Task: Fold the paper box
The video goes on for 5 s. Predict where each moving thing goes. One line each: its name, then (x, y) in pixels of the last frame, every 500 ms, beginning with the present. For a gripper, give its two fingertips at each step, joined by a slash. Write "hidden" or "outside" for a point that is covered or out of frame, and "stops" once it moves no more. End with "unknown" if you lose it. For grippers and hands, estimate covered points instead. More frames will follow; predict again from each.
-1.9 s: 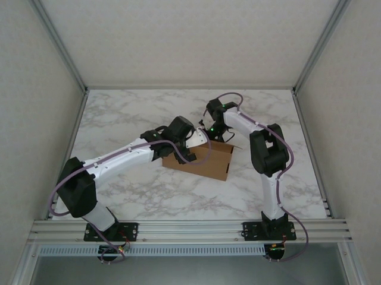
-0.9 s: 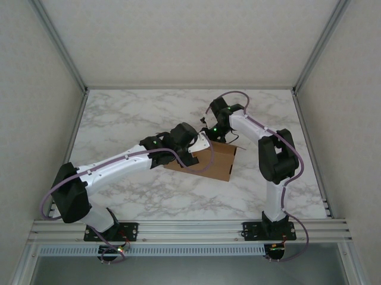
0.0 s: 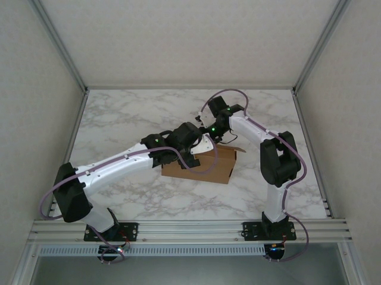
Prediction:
robot's left gripper: (189, 134)/(195, 157) (186, 134)/(194, 157) (187, 139)/(193, 162) (188, 131)/(196, 155) (167, 105)/(191, 120) (173, 113)/(196, 115) (177, 118)/(199, 117) (178, 122)/(200, 120) (183, 142)/(200, 139) (183, 147)/(196, 143) (182, 146)/(195, 142)
robot's right gripper: (193, 146)/(200, 145) (193, 145)/(200, 144) (191, 148)/(199, 147) (192, 144)/(201, 143) (212, 129)/(213, 129) (220, 142)/(220, 142) (221, 147)/(221, 147) (219, 154)/(219, 154) (217, 158)/(217, 158) (217, 158)/(217, 158) (207, 158)/(218, 144)

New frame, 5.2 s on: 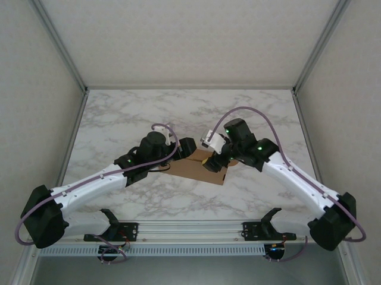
robot's left gripper: (182, 147)/(195, 142) (182, 147)/(194, 143) (181, 148)/(193, 144) (179, 148)/(191, 144) (178, 148)/(190, 144) (178, 148)/(190, 144) (177, 149)/(189, 145) (176, 149)/(188, 145) (175, 148)/(188, 144) stops
robot's right gripper: (204, 162)/(212, 146) (202, 164)/(207, 151) (202, 166)/(206, 152) (201, 162)/(202, 155) (199, 162)/(203, 148) (227, 145)/(227, 145) (225, 162)/(232, 165) (221, 158)/(227, 162) (217, 157)/(222, 160) (217, 156)/(220, 161) (226, 151)/(231, 153)

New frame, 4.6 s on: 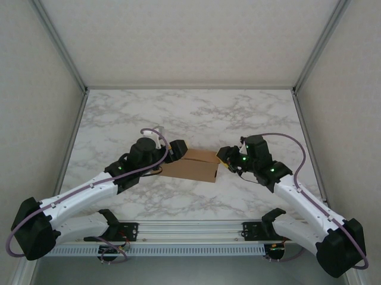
robot's left gripper: (173, 148)/(186, 144) (173, 148)/(185, 144) (172, 149)/(185, 144) (169, 149)/(183, 144) (139, 142)/(155, 134) (143, 141)/(159, 135) (148, 146)/(161, 139) (139, 147)/(153, 138) (125, 140)/(143, 131) (125, 132)/(141, 128) (141, 133)/(158, 138)
robot's right gripper: (216, 155)/(219, 160) (226, 150)/(229, 151) (208, 158)/(208, 158) (211, 159)/(211, 159) (211, 159)/(211, 159) (210, 159)/(210, 159) (209, 159)/(209, 159) (207, 158)/(213, 158) (201, 147)/(212, 139) (198, 157)/(202, 142) (205, 159)/(209, 147)

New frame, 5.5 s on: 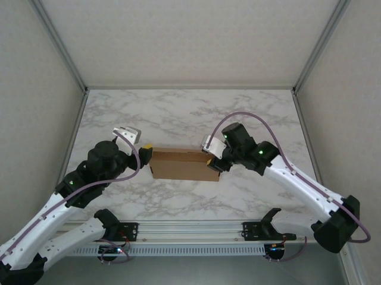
robot's left gripper: (133, 137)/(149, 144) (132, 140)/(148, 145) (132, 138)/(146, 142) (131, 136)/(145, 139) (130, 136)/(145, 139) (131, 137)/(146, 140) (130, 136)/(146, 140) (121, 129)/(143, 136) (119, 137)/(139, 150) (130, 152)/(143, 164) (127, 150)/(139, 160)
robot's right gripper: (209, 162)/(214, 152) (207, 152)/(207, 151) (199, 160)/(205, 140) (184, 167)/(187, 148) (185, 169)/(186, 154) (191, 169)/(188, 155) (191, 168)/(186, 149) (195, 141)/(207, 118) (211, 143)/(224, 124) (222, 159)/(228, 145) (219, 155)/(223, 145)

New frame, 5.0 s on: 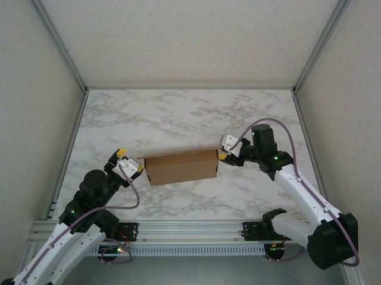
brown cardboard box: (182, 167) (182, 167) (182, 166) (182, 166) (182, 165) (180, 162) (178, 156) (179, 151) (181, 152) stops
robot's left gripper: (127, 150)/(139, 160) (124, 147)/(135, 155) (137, 142)/(144, 150) (140, 147)/(145, 154) (141, 156)/(142, 157) (141, 151)/(141, 151) (139, 146)/(139, 146) (143, 140)/(143, 140) (145, 139)/(145, 139) stops
robot's right gripper: (219, 155)/(223, 145) (219, 150)/(220, 147) (218, 147)/(218, 145) (218, 146)/(219, 144) (218, 146)/(219, 144) (218, 145)/(218, 145) (214, 139)/(214, 139) (215, 131)/(215, 131) (216, 132)/(216, 132) stops

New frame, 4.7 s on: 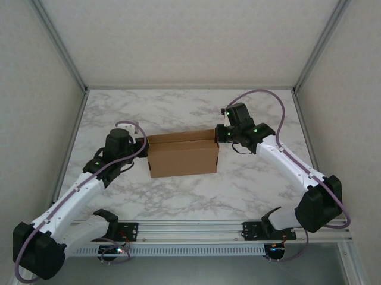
brown cardboard box: (183, 153) (182, 151) (181, 151) (181, 154) (181, 157) (182, 157) (183, 158) (183, 160) (183, 162) (184, 164) (183, 167)
robot's left gripper: (146, 140)/(146, 140) (146, 135)/(146, 135) (145, 136)/(145, 136) (144, 144)/(144, 144) (144, 146)/(144, 146) (144, 146)/(144, 146) (146, 146)/(146, 146) (145, 147)/(145, 147) (145, 149)/(145, 149) (146, 151)/(146, 151) (145, 155)/(145, 155)
robot's right gripper: (217, 133)/(217, 133) (218, 134)/(218, 134) (217, 134)/(217, 134) (216, 136)/(216, 136) (218, 139)/(218, 139) (217, 139)/(217, 139) (219, 141)/(219, 141) (219, 143)/(219, 143) (219, 146)/(219, 146) (220, 153)/(220, 153) (219, 156)/(220, 156)

